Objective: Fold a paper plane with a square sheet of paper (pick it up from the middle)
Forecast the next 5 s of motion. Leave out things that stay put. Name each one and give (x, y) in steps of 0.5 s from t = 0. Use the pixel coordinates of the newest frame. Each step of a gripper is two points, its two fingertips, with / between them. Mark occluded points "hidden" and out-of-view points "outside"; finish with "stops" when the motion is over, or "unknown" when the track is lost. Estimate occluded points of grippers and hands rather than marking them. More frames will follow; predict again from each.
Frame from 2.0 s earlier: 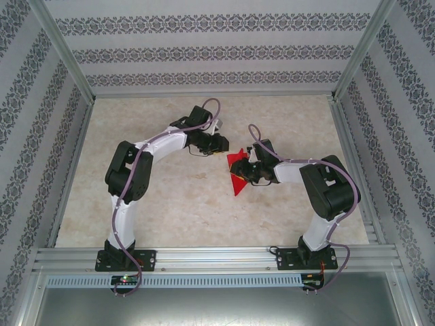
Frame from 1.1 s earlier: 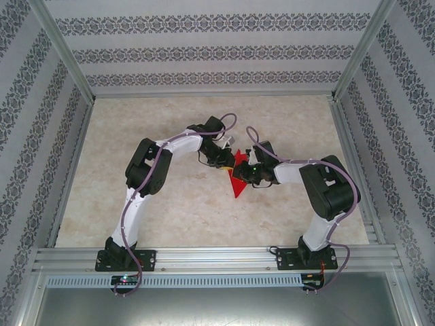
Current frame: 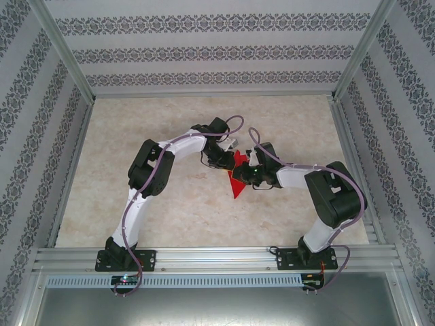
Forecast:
robot's right gripper: (232, 176)/(233, 177) (230, 184)/(231, 184) (229, 187)/(230, 187) (227, 187)/(228, 188) (227, 187)/(228, 188) (228, 183)/(229, 184) (229, 190)/(230, 190) (228, 191)/(229, 191) (228, 191)/(229, 191) (228, 186)/(230, 187) (229, 192)/(231, 193)

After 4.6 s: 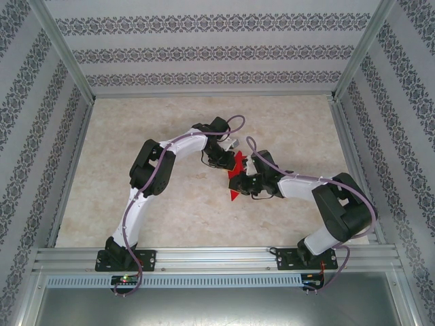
robot's right gripper: (228, 187)/(230, 188) (229, 192)/(230, 193) (228, 194)/(229, 195) (227, 194)/(228, 195) (227, 195)/(228, 195) (228, 198)/(230, 199) (230, 201)/(232, 202) (231, 181)/(233, 182) (236, 175)/(237, 176) stops

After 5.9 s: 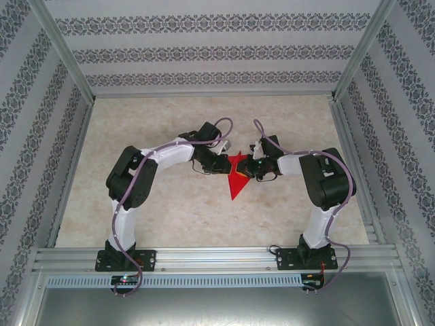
robot's left gripper: (228, 173)/(230, 173) (237, 182)/(239, 182) (234, 185)/(236, 185) (231, 184)/(233, 185) (230, 185)/(232, 186) (230, 185)/(232, 186) (230, 186)/(232, 187) (230, 189)/(233, 190) (222, 179)/(231, 182) (223, 180)/(230, 182) (229, 181)/(231, 181)
robot's right gripper: (236, 171)/(236, 171) (235, 171)/(236, 171) (235, 171)/(236, 171) (236, 168)/(237, 169) (238, 162)/(239, 162) (244, 151)/(245, 152) (249, 148)/(250, 149) (245, 163)/(250, 166) (240, 165)/(245, 168) stops

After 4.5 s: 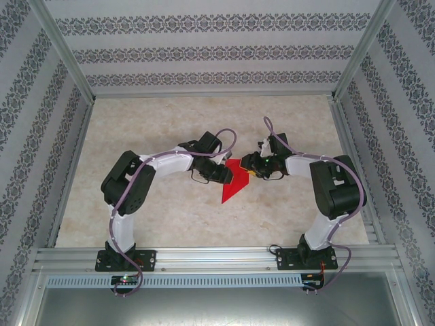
red folded paper: (235, 177) (235, 177) (236, 174) (239, 166) (239, 162) (237, 160) (235, 160) (236, 156) (235, 153) stops
robot's left gripper: (223, 180)/(230, 182) (229, 181)/(231, 181) (231, 178)/(232, 178) (236, 167)/(236, 167) (234, 165)/(235, 165) (230, 164)/(232, 164) (227, 163)/(232, 162) (216, 167)/(226, 163) (226, 168)/(235, 163) (224, 169)/(234, 165) (228, 169)/(236, 165)
robot's right gripper: (240, 166)/(246, 170) (240, 167)/(246, 172) (238, 165)/(243, 170) (236, 154)/(240, 161) (236, 152)/(238, 156) (235, 151)/(236, 155) (236, 154)/(236, 155) (237, 151)/(237, 151) (236, 147)/(236, 147) stops

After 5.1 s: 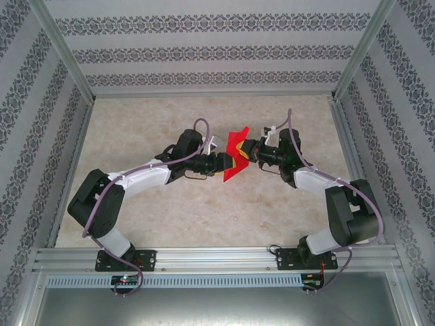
red folded paper: (236, 153) (229, 147) (222, 142) (215, 136) (211, 158) (219, 171) (222, 176) (221, 177) stops
robot's left gripper: (229, 169)/(236, 166) (231, 167)/(234, 166) (231, 167)/(232, 167) (210, 153)/(211, 154) (198, 168)/(199, 169) (210, 183)/(214, 189) (216, 187)/(225, 197) (186, 170)/(199, 172) (188, 171)/(200, 170) (190, 174)/(201, 172) (195, 174)/(205, 172)
robot's right gripper: (237, 147)/(237, 147) (237, 148)/(237, 148) (237, 148)/(238, 151) (251, 145)/(257, 152) (259, 147)/(267, 154) (261, 147)/(269, 154) (255, 156)/(260, 161) (225, 169)/(228, 171) (214, 179)/(216, 180) (218, 184)/(219, 184) (220, 187)/(220, 188)

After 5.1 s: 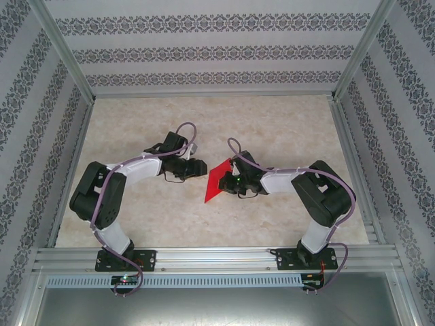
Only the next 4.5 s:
robot's left gripper: (197, 175)/(207, 173) (206, 178)/(212, 176) (213, 175)/(216, 175) (216, 175)/(217, 175) (216, 177)/(218, 177) (222, 179)/(223, 179) (218, 180)/(222, 180) (214, 184)/(217, 184) (214, 184)/(215, 184) (217, 186)/(217, 186)

